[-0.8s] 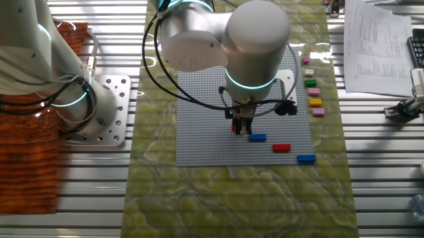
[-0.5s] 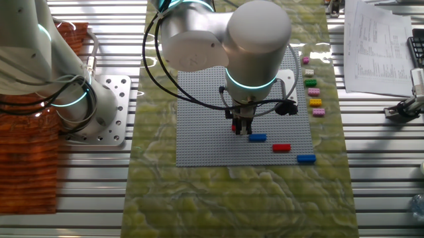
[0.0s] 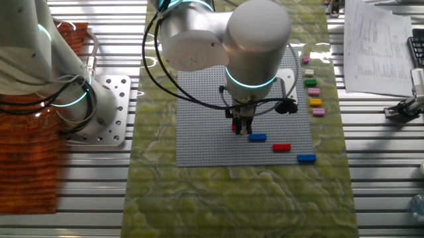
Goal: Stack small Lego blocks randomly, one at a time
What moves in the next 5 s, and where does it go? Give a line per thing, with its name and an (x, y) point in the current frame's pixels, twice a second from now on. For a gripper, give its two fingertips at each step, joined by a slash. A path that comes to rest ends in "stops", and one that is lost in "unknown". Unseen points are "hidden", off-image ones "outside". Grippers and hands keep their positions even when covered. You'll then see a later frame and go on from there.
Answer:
gripper: (240, 125)/(240, 129) (238, 123)/(239, 129) (235, 118)/(236, 124) (238, 125)/(238, 125) (235, 124)/(235, 124) (238, 126)/(238, 126) (239, 125)/(239, 125) (239, 126)/(239, 126) (238, 124)/(238, 124) (234, 114)/(234, 114) (233, 110)/(233, 110)

